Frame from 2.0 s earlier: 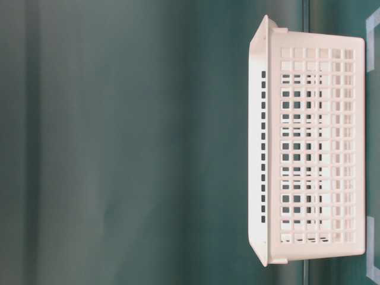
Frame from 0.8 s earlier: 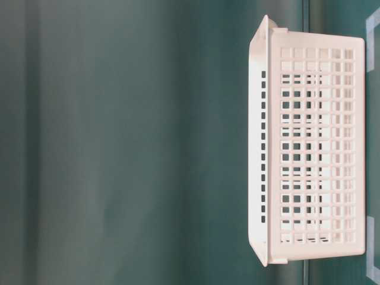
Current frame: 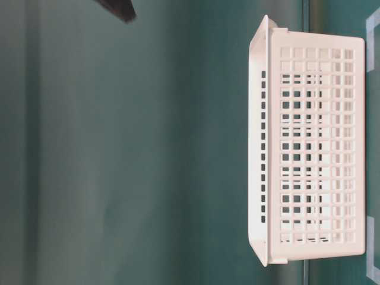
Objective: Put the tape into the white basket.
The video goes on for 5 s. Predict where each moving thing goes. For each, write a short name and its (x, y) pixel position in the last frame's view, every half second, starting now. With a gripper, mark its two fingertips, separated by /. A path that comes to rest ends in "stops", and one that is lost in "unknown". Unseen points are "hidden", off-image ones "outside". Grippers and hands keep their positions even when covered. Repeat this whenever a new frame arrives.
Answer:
black robot gripper: (131, 18)/(128, 15) (174, 55)/(166, 66) (215, 96)/(205, 112) (255, 144)/(244, 151) (286, 173)/(275, 174) (309, 176)/(298, 176) (351, 185)/(331, 185) (368, 189)/(344, 189) outside outside outside

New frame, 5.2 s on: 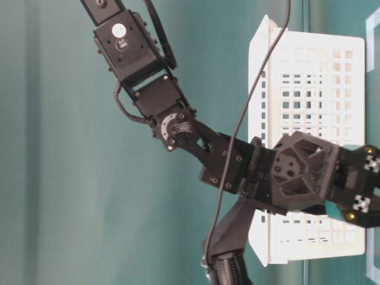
teal tape roll: hidden hidden hidden hidden (302, 187) (280, 181) (243, 171) (235, 162) (245, 154) (254, 146) (292, 145)
black robot gripper: outside outside outside outside (318, 185)/(303, 185) (294, 180)/(282, 179) (253, 171)/(247, 170) (238, 164)/(234, 163) (238, 157)/(235, 157) (238, 150)/(235, 150) (232, 148)/(229, 149)

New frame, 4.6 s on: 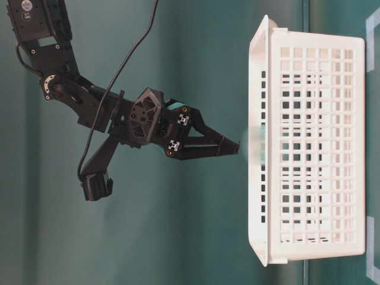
teal tape roll: (256, 144) (301, 145) (338, 145) stops
black robot gripper: (238, 148)/(235, 149) (231, 148)/(227, 148) (226, 151)/(222, 151) (229, 168)/(226, 168) (210, 161)/(207, 162) (149, 107)/(147, 116) (120, 45)/(123, 65) (116, 14)/(115, 19) outside outside outside

